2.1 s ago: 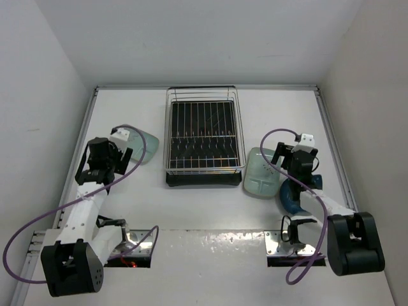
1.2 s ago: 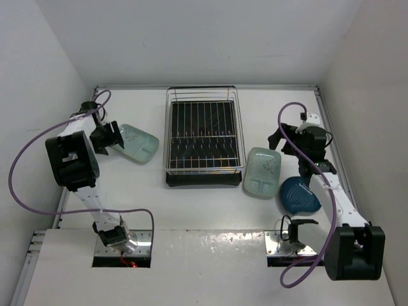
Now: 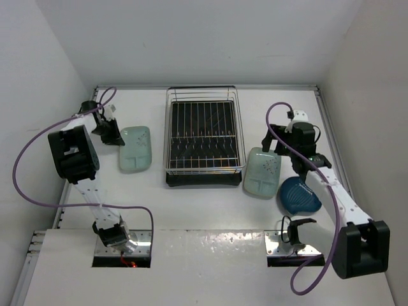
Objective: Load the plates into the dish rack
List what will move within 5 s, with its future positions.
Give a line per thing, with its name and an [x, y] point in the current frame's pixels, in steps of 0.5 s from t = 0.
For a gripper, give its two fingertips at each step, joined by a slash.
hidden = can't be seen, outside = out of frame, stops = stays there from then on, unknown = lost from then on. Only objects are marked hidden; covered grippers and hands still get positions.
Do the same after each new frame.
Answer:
pale green divided plate: [135, 149] [136, 154] [130, 143] [123, 123] [140, 116] [164, 122] [169, 126] [174, 130] [170, 133] [169, 132] [174, 134]
robot's left gripper: [123, 145]/[124, 144] [126, 150]/[126, 150] [107, 133]/[107, 133] [109, 115]/[109, 115] [121, 106]/[121, 106] [148, 111]/[148, 111] [153, 118]/[153, 118] [160, 121]/[160, 121] [157, 125]/[157, 125] [157, 125]/[157, 125] [163, 126]/[163, 126]
robot's right gripper: [263, 141]/[285, 143] [267, 145]/[290, 147] [258, 149]/[280, 149] [260, 147]/[282, 148] [261, 151]/[283, 153] [261, 156]/[282, 158] [254, 152]/[275, 152] [255, 152]/[277, 153] [257, 153]/[278, 154] [259, 156]/[281, 156] [260, 159]/[282, 160]

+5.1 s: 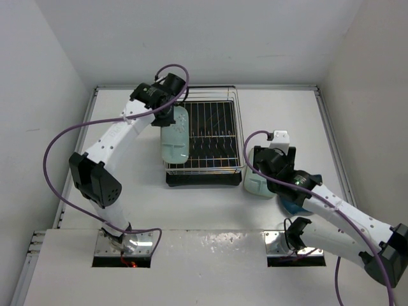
pale green divided plate: [175, 134] [172, 133] [171, 132] [171, 132] [171, 132] [173, 132] [176, 135] [178, 135] [180, 134] [183, 135] [183, 135]
robot's left gripper: [162, 125]/[162, 125] [160, 123]/[160, 123] [159, 123]/[159, 123] [158, 123]/[158, 123] [158, 123]/[158, 123] [159, 123]/[159, 123] [161, 121]/[166, 121] [162, 117]/[171, 117] [164, 112]/[177, 113] [162, 111]/[178, 112] [160, 110]/[176, 111]
robot's right gripper: [260, 159]/[281, 160] [216, 157]/[236, 149] [157, 167]/[171, 153] [152, 153]/[159, 148] [157, 148]/[159, 147] [159, 148]/[161, 147] [165, 144]/[167, 143] [170, 140]/[172, 140] [176, 140]/[177, 140] [182, 142]/[183, 142] [181, 141]/[184, 141]

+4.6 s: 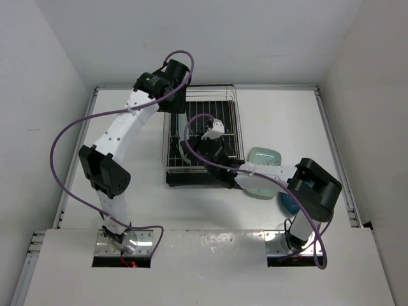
pale green divided plate: [262, 172] [262, 172] [262, 172] [262, 172] [262, 172] [263, 169] [269, 161] [279, 141] [257, 127] [238, 129] [225, 131]
robot's left gripper: [162, 111]/[178, 112] [158, 109]/[174, 111] [153, 106]/[172, 109] [142, 114]/[162, 119] [145, 115]/[164, 121] [153, 110]/[171, 118] [170, 108]/[187, 120] [206, 115]/[219, 130] [224, 117]/[236, 130] [222, 121]/[229, 128] [218, 125]/[218, 125]
robot's right gripper: [183, 142]/[184, 142] [179, 141]/[185, 140] [168, 145]/[189, 138] [257, 138]/[276, 139] [274, 172]/[285, 176] [274, 172]/[276, 173] [286, 161]/[287, 162] [300, 141]/[301, 141] [267, 127]/[267, 127] [253, 127]/[254, 127] [243, 130]/[246, 130]

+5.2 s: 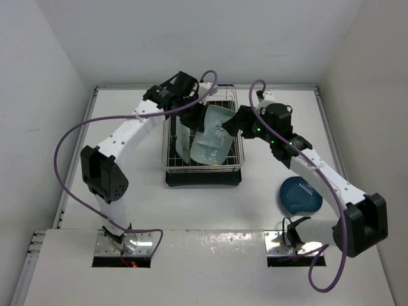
pale green divided plate: [214, 135] [193, 120] [190, 116] [192, 117] [195, 120] [200, 125] [203, 131] [199, 134] [196, 130] [196, 127] [196, 132]
robot's left gripper: [204, 130]/[204, 130] [181, 119]/[181, 119] [176, 118]/[176, 118] [179, 120]/[179, 120] [182, 121]/[183, 120] [175, 110]/[195, 109] [145, 99]/[169, 102] [127, 109]/[151, 110] stops
robot's right gripper: [224, 124]/[238, 125] [197, 142]/[214, 134] [175, 148]/[190, 138] [179, 132]/[188, 126] [185, 128]/[186, 127] [199, 128]/[201, 128] [203, 131]/[204, 131] [195, 130]/[196, 130] [196, 124]/[197, 124] [196, 121]/[198, 122] [196, 126]/[197, 127]

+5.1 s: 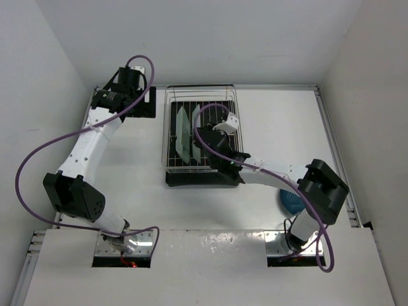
dark blue leaf-shaped plate: [301, 194] [301, 194] [301, 194] [301, 194] [301, 195] [300, 192] [294, 177] [281, 156] [256, 125] [224, 124] [217, 129]
robot's right gripper: [196, 128]/[198, 128] [191, 131]/[197, 132] [204, 113]/[224, 113] [276, 195]/[296, 200] [277, 197]/[293, 199] [288, 195]/[289, 194] [281, 169]/[282, 169] [282, 152]/[283, 153] [264, 115]/[265, 115] [214, 122]/[215, 122] [215, 125]/[216, 125]

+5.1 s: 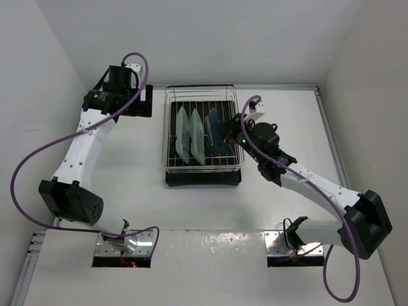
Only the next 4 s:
dark blue leaf-shaped plate: [215, 131] [215, 128] [215, 130] [217, 135] [217, 139] stops
robot's left gripper: [124, 109]/[149, 111] [124, 110]/[149, 112] [124, 110]/[148, 112] [124, 110]/[148, 112] [124, 111]/[148, 113] [124, 111]/[148, 113] [122, 110]/[146, 113] [113, 123]/[137, 126] [105, 129]/[129, 129]
robot's right gripper: [214, 123]/[214, 123] [215, 120]/[216, 120] [214, 120]/[214, 121] [218, 128]/[219, 128] [217, 129]/[219, 130] [212, 124]/[218, 125] [254, 108]/[278, 114] [300, 170]/[323, 184] [299, 173]/[324, 186]

